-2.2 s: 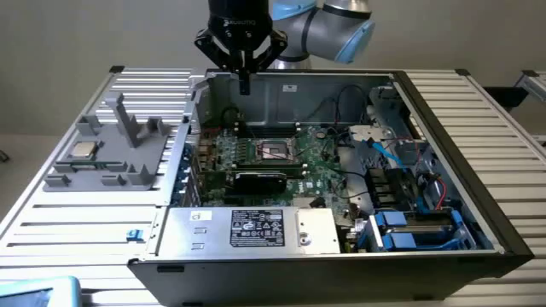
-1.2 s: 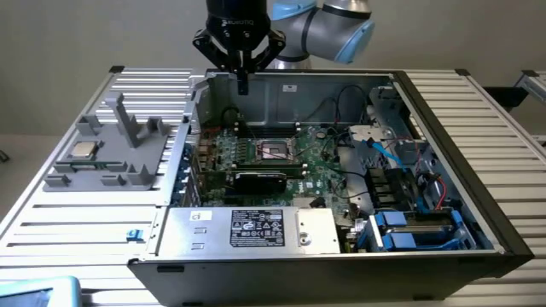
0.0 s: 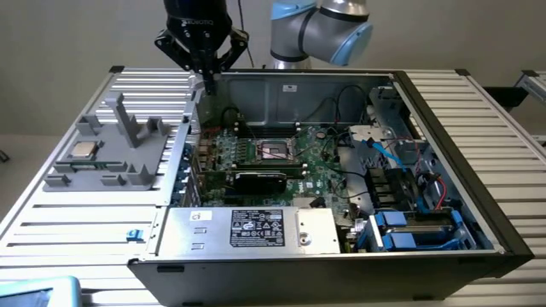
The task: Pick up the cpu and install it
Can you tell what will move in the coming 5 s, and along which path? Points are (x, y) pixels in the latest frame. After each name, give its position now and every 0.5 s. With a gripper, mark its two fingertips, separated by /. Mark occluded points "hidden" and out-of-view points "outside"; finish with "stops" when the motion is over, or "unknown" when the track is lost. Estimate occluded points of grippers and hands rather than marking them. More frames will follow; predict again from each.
gripper: (215, 92)/(214, 92) (201, 93)/(200, 93) (189, 90)/(188, 90) (176, 88)/(175, 88) (163, 89)/(162, 89) (150, 89)/(149, 89) (136, 90)/(135, 90) (123, 90)/(122, 90) (109, 91)/(108, 91) (96, 92)/(95, 92) (83, 93)/(82, 93)

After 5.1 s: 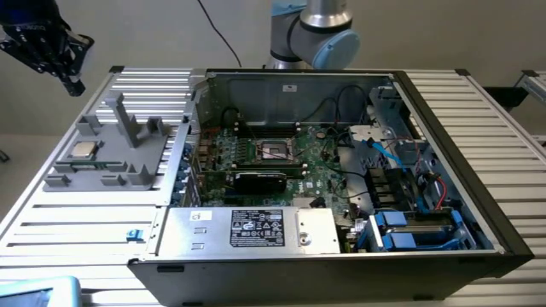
gripper: (80, 93)/(79, 93) (66, 94)/(65, 94) (53, 94)/(52, 94) (42, 94)/(41, 94) (37, 93)/(36, 93) (36, 93)/(35, 93) (37, 91)/(36, 91) (39, 89)/(38, 89) (42, 89)/(41, 89) stops

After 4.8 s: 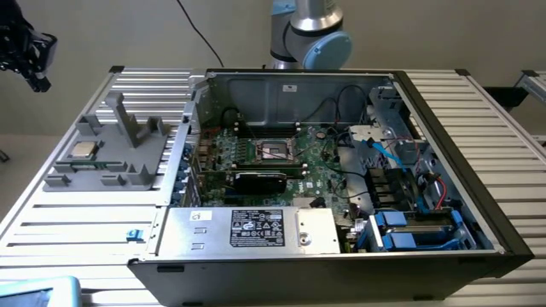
gripper: (43, 89)/(41, 89) (49, 89)/(35, 89) (54, 88)/(29, 88) (58, 87)/(24, 87) (59, 86)/(22, 86) (59, 86)/(22, 86) (59, 86)/(22, 86) (59, 87)/(23, 87) (62, 91)/(26, 91) (63, 94)/(28, 95) (64, 98)/(29, 98)

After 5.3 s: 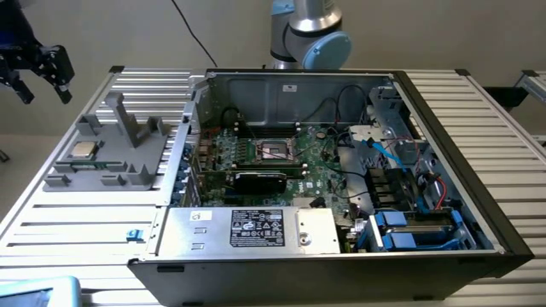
gripper: (65, 100)/(30, 100) (68, 104)/(33, 104) (70, 108)/(36, 108) (72, 112)/(38, 112) (74, 115)/(41, 115) (77, 119)/(44, 119) (79, 122)/(46, 122) (81, 126)/(49, 126) (83, 129)/(51, 129) (86, 131)/(51, 132) (88, 135)/(54, 135)

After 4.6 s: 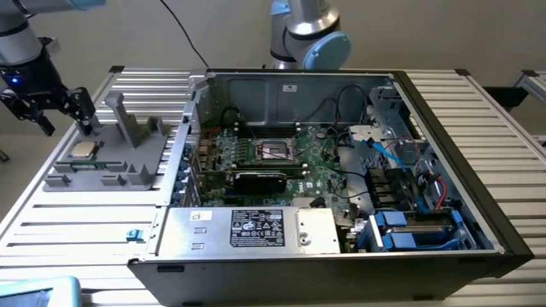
gripper: (87, 132)/(52, 132) (89, 135)/(54, 136) (91, 138)/(57, 139) (93, 141)/(60, 141) (95, 143)/(61, 143) (95, 143)/(61, 144) (96, 145)/(63, 145) (97, 147)/(65, 148) stops

